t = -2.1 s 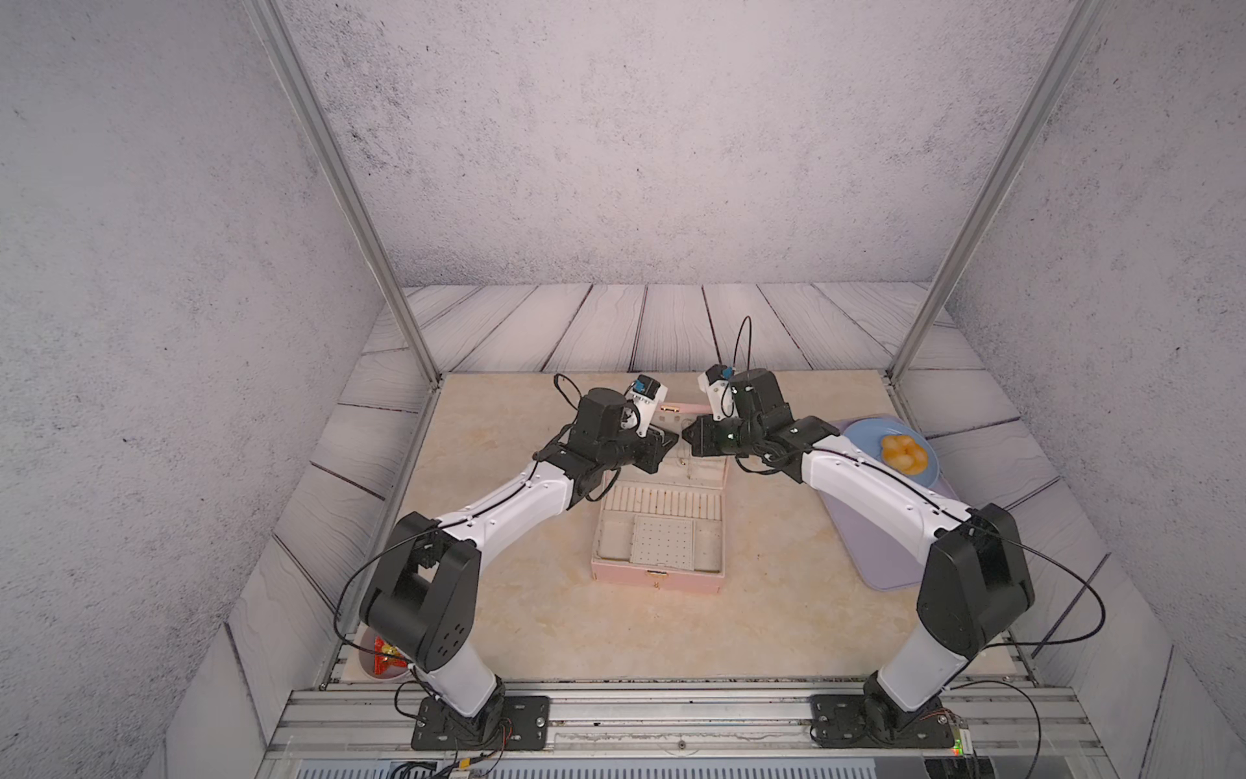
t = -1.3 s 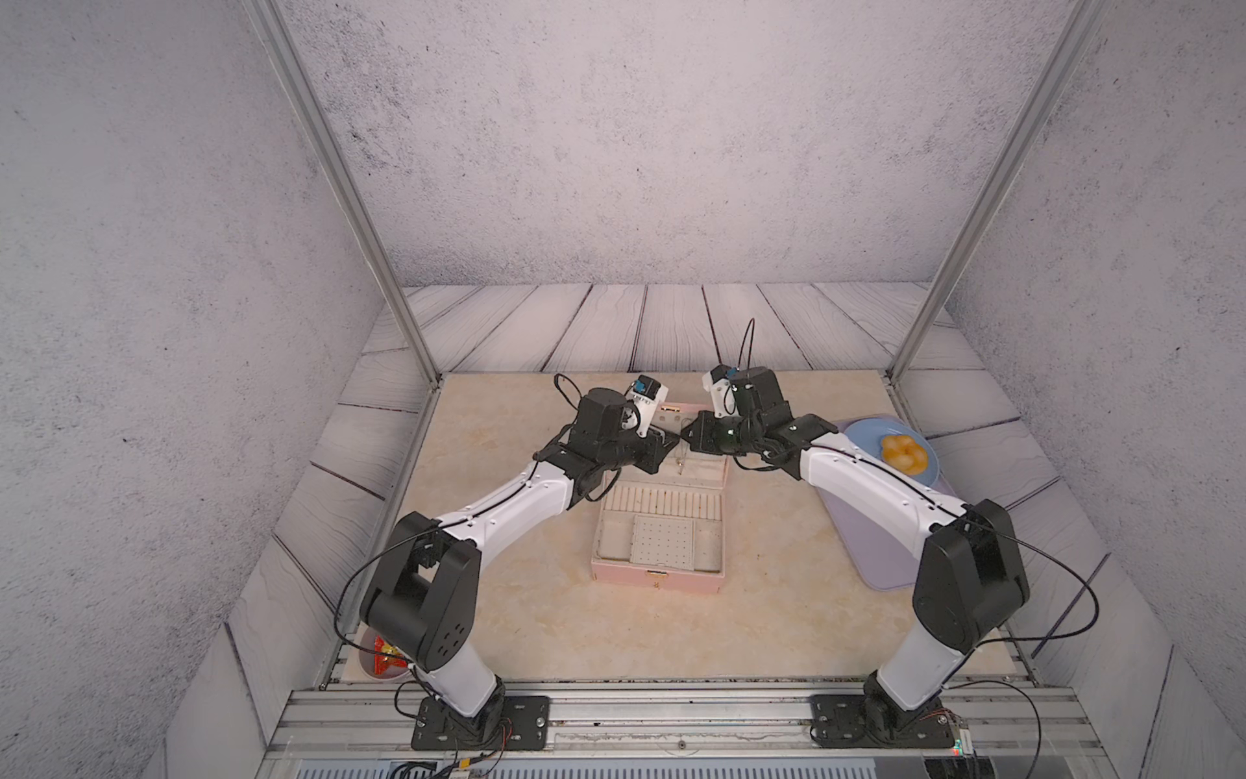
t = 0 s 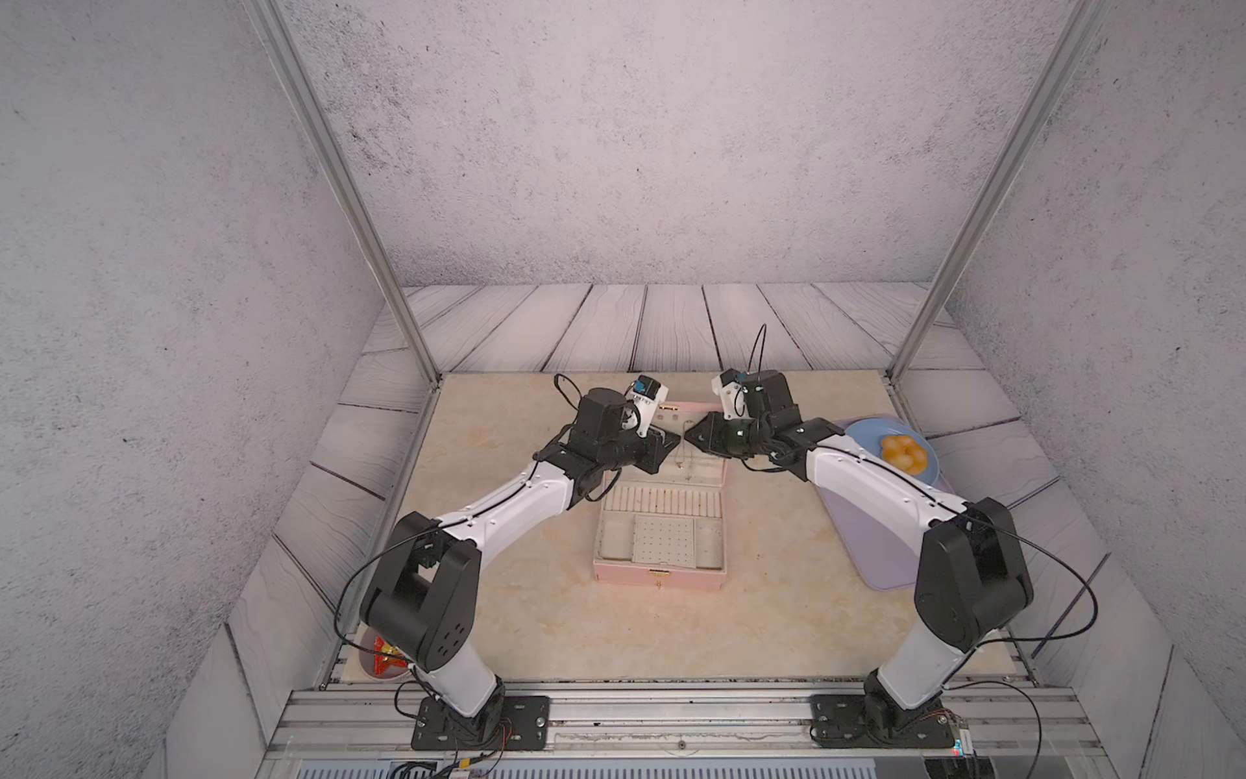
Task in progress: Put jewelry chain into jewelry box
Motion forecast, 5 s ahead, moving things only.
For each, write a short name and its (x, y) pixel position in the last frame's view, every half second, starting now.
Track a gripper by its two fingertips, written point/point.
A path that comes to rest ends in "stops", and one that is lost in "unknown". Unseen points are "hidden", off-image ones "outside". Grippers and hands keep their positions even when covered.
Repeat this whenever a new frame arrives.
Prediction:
pink jewelry box: (664, 495) (664, 495) (664, 495) (664, 495) (663, 494) (657, 490) (651, 486) (646, 483) (654, 485) (683, 486) (689, 487)
robot's left gripper: (672, 436)/(679, 439) (672, 439)/(681, 443) (655, 465)/(667, 472) (654, 470)/(666, 477) (654, 470)/(666, 477) (653, 469)/(665, 477) (644, 466)/(659, 474) (583, 469)/(615, 472) (578, 516)/(612, 511) (625, 541)/(654, 551) (640, 454)/(661, 468)
robot's right gripper: (684, 436)/(690, 437) (687, 443)/(704, 446) (699, 439)/(724, 416) (685, 425)/(696, 391) (687, 424)/(690, 406) (687, 416)/(689, 407) (682, 411)/(691, 388) (695, 404)/(723, 386) (696, 430)/(724, 422) (712, 452)/(733, 450) (710, 456)/(728, 455)

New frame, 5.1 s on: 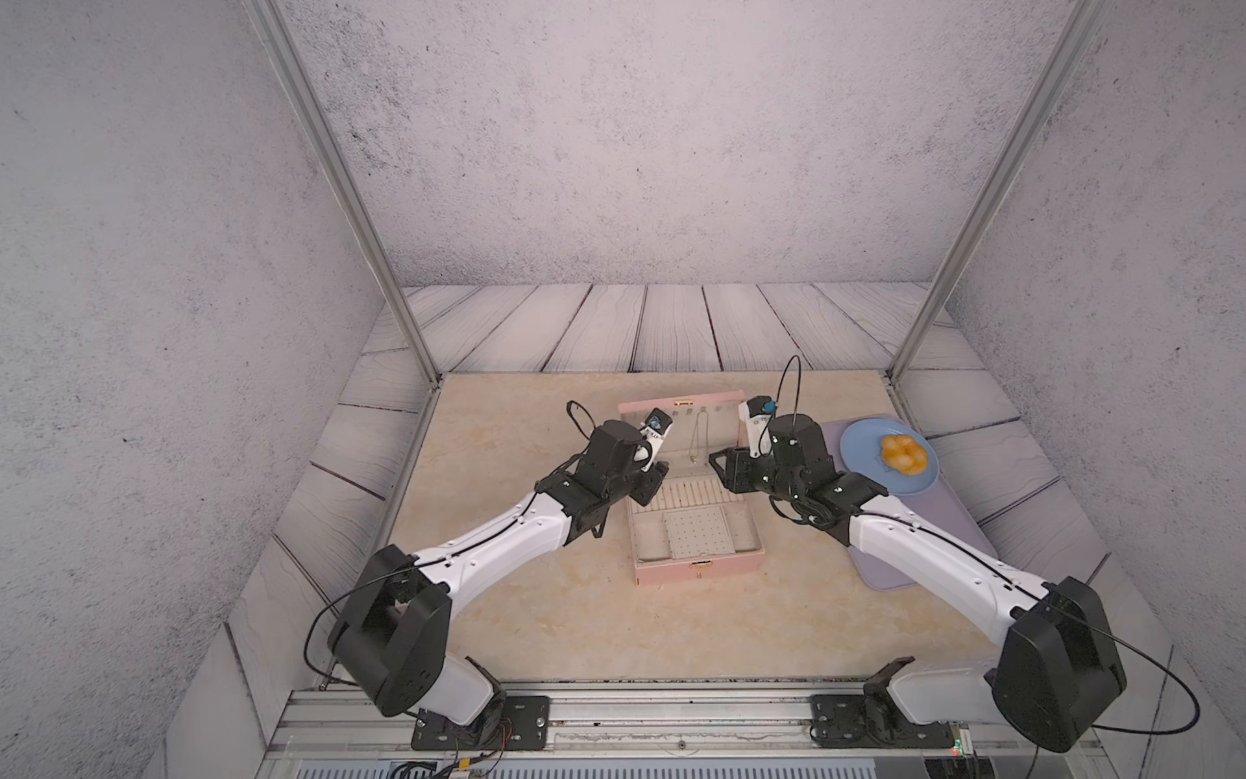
robot's left gripper: (645, 451)/(665, 466) (647, 449)/(664, 466) (652, 457)/(658, 463) (657, 465)/(658, 466) (658, 465)/(659, 466) (665, 473)/(666, 474) (649, 447)/(663, 462) (653, 453)/(668, 470) (658, 463)/(659, 464) (659, 467)/(660, 468) (665, 471)/(666, 473)
robot's right gripper: (711, 458)/(729, 456) (713, 456)/(731, 455) (712, 454)/(729, 453) (701, 459)/(712, 460) (702, 454)/(711, 455) (693, 452)/(703, 453) (693, 450)/(705, 450) (698, 443)/(710, 444) (701, 445)/(712, 446) stops

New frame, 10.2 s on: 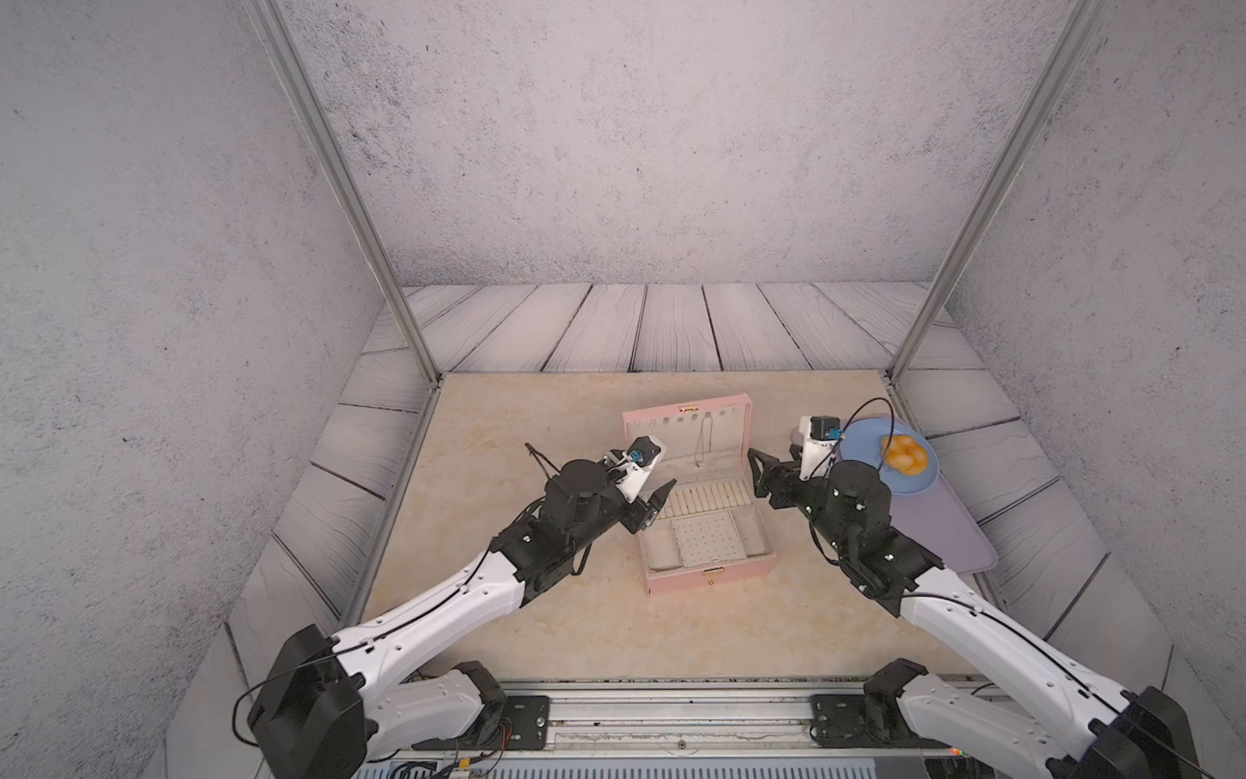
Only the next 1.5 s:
robot's left gripper: (643, 454)/(672, 482) (474, 452)/(527, 444) (453, 468)/(504, 456) (471, 486)/(520, 481)
robot's right gripper: (752, 451)/(792, 448) (855, 467)/(907, 486) (831, 477)/(879, 487) (816, 474)/(863, 478)

